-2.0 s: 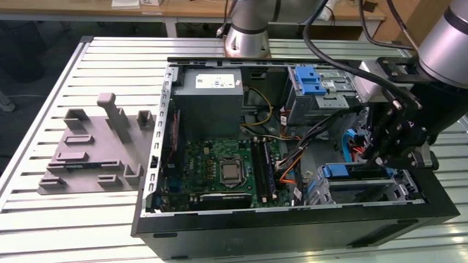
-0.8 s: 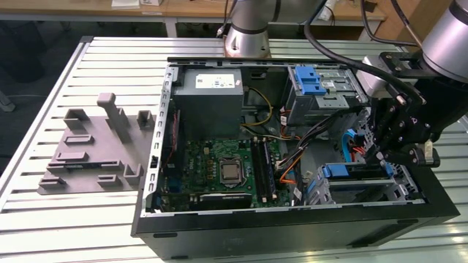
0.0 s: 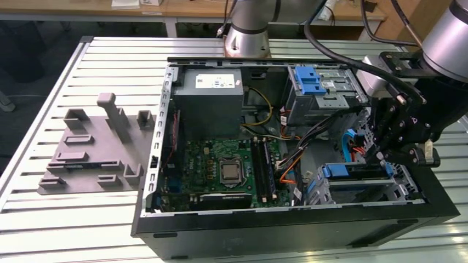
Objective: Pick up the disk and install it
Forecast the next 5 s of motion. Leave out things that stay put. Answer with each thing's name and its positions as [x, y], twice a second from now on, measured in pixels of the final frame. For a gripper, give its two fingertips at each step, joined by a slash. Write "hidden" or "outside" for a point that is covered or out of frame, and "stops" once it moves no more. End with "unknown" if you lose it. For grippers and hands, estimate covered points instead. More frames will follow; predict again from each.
gripper: [371, 161]/[371, 161] [370, 161]/[370, 161] [366, 161]/[367, 161] [368, 159]/[368, 159] [372, 154]/[372, 154] [367, 153]/[367, 154] [364, 151]/[364, 151] [365, 145]/[365, 146] [362, 139]/[362, 139] [359, 135]/[359, 135] [357, 132]/[357, 133]

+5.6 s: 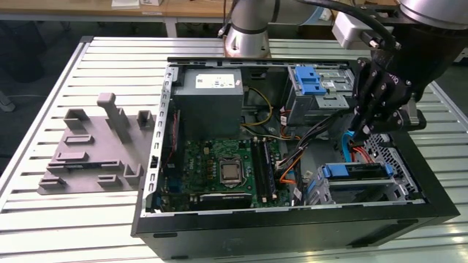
gripper: [354, 131]/[358, 139] [354, 134]/[357, 142] [353, 138]/[357, 146] [353, 140]/[356, 148] [351, 139]/[355, 147] [351, 142]/[355, 150] [352, 148]/[356, 156] [352, 154]/[356, 162] stops

